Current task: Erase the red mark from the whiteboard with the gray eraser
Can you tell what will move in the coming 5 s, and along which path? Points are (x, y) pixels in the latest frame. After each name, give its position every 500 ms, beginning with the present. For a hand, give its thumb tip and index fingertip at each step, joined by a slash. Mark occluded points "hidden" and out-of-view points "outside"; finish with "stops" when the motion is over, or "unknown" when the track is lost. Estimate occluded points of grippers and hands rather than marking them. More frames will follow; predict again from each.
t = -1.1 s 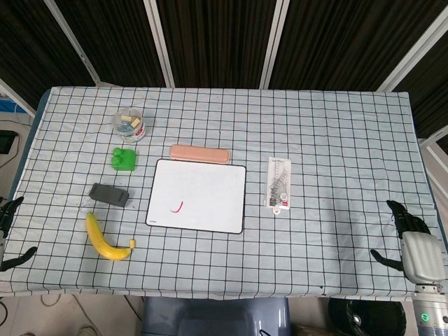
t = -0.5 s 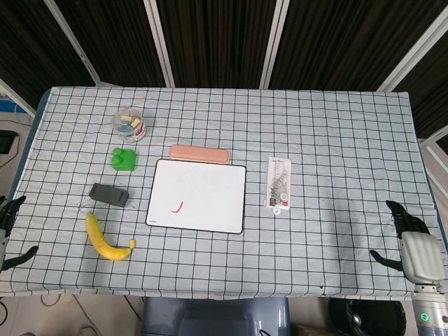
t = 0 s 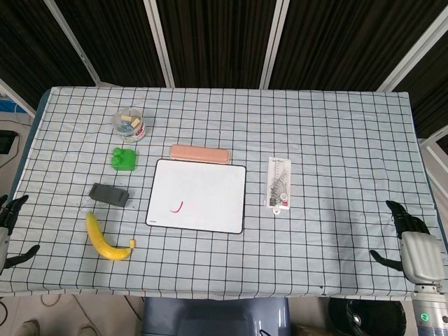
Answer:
gray eraser: (109, 195) (109, 195) (109, 195) (109, 195) (109, 195) (109, 195) (109, 195) (111, 194) (124, 189) (160, 185) (183, 196)
left hand: (39, 246)/(28, 196) (60, 229)/(61, 180) (82, 211)/(95, 166) (94, 205)/(107, 168) (101, 204)/(113, 175) (105, 205)/(117, 179) (107, 206)/(117, 183) (110, 205)/(119, 185) (122, 198)/(131, 178) (156, 194)/(167, 175) (179, 205)/(193, 186)

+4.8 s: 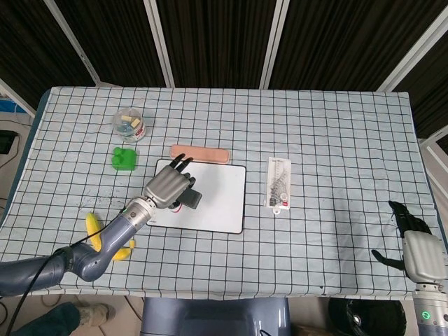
gray eraser: (183, 195) (184, 197) (180, 202) (166, 207) (169, 204) (171, 188) (137, 185) (106, 186) (101, 188) (105, 189) (106, 190)
left hand: (178, 204)/(192, 185) (180, 207)/(195, 188) (176, 210)/(191, 192) (161, 216)/(176, 197) (165, 212)/(181, 193) (168, 198)/(182, 177) (134, 195)/(146, 174) (103, 196)/(112, 177) (97, 201)/(112, 173) (96, 200)/(114, 162) (68, 216)/(81, 169)

